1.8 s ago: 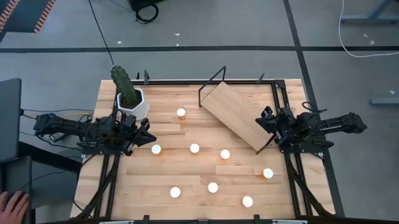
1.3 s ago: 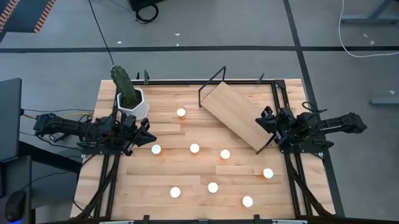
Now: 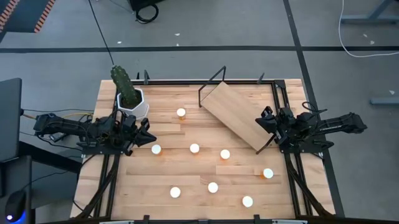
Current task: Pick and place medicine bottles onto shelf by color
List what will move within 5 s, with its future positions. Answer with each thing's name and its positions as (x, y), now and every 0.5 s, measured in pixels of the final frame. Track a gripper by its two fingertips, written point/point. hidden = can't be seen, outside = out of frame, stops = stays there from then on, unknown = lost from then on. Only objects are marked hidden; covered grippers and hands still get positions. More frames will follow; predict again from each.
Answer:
robot's left gripper: (157, 139)/(156, 140) (157, 135)/(157, 136) (156, 120)/(155, 121) (147, 97)/(147, 99) (159, 105)/(158, 107) (159, 106)/(159, 107) (165, 103)/(165, 106) (165, 104)/(165, 109) (166, 106)/(166, 112) stops
robot's right gripper: (255, 119)/(255, 119) (255, 119)/(255, 119) (255, 117)/(255, 116) (253, 104)/(253, 104) (223, 111)/(224, 111) (214, 115)/(214, 114) (215, 143)/(220, 136) (219, 154)/(228, 144) (218, 153)/(227, 143) (221, 153)/(231, 144) (222, 152)/(233, 143)

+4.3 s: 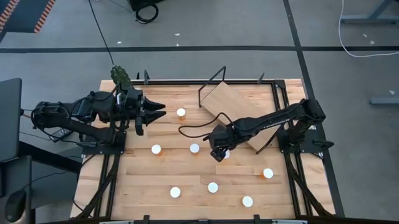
robot's right gripper: (218, 153)/(227, 143) (222, 152)/(233, 144) (219, 153)/(230, 144) (217, 155)/(228, 147) (218, 155)/(227, 144) (221, 159)/(229, 149) (221, 160)/(229, 151) (222, 159)/(229, 152) (225, 158)/(231, 151) (234, 137)/(241, 130) (252, 120)/(259, 115)

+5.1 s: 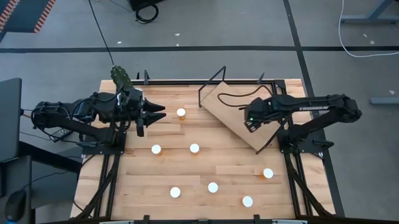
robot's right gripper: (256, 121)/(264, 116) (264, 124)/(272, 119) (265, 121)/(273, 116) (265, 124)/(272, 118) (265, 126)/(272, 120) (267, 124)/(274, 118) (267, 124)/(275, 118) (266, 123)/(277, 116) (251, 115)/(262, 108) (219, 131)/(227, 121) (204, 151)/(208, 137)

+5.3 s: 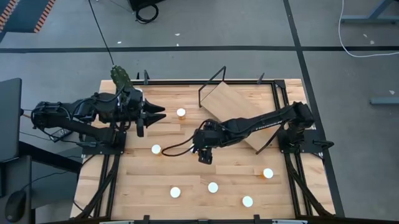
orange medicine bottle with white cap: (195, 149) hidden hidden hidden hidden hidden hidden hidden hidden (214, 141) hidden
robot's left gripper: (165, 109)/(166, 115) (164, 113)/(165, 119) (164, 115)/(164, 121) (165, 114)/(165, 120) (165, 113)/(165, 120) (165, 113)/(165, 120) (165, 113)/(165, 120) (165, 114)/(165, 121) (164, 116)/(164, 123) (159, 120)/(160, 126) (156, 120)/(158, 126)
robot's right gripper: (197, 151)/(200, 136) (193, 156)/(196, 142) (193, 154)/(197, 141) (191, 155)/(196, 142) (193, 155)/(199, 143) (192, 153)/(199, 143) (192, 152)/(197, 144) (193, 152)/(198, 145) (203, 149)/(208, 141) (214, 140)/(220, 132) (239, 129)/(247, 124)

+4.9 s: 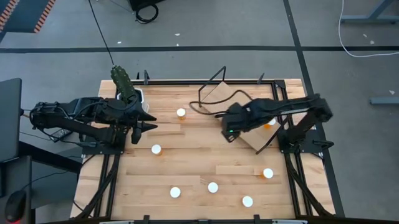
robot's right gripper: (234, 129)/(242, 123) (250, 131)/(258, 126) (254, 134)/(261, 129) (254, 134)/(261, 129) (253, 133)/(260, 128) (253, 135)/(262, 130) (252, 134)/(261, 128) (248, 130)/(257, 125) (243, 135)/(252, 129) (244, 133)/(253, 128) (221, 125)/(227, 120)

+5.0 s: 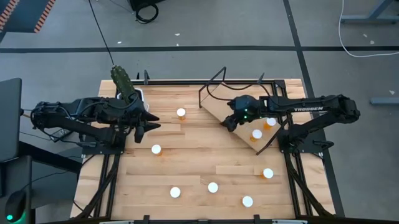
robot's left gripper: (159, 120)/(160, 126) (163, 133)/(164, 139) (163, 137)/(164, 143) (149, 138)/(151, 145) (151, 137)/(153, 146) stops
robot's right gripper: (221, 125)/(227, 120) (222, 142)/(225, 133) (225, 153)/(227, 142) (221, 175)/(221, 163) (216, 193)/(213, 177) (215, 195)/(212, 179) (215, 196)/(211, 180) (214, 196)/(211, 181) (213, 194)/(211, 181) (213, 193)/(211, 182) (212, 191)/(211, 180)

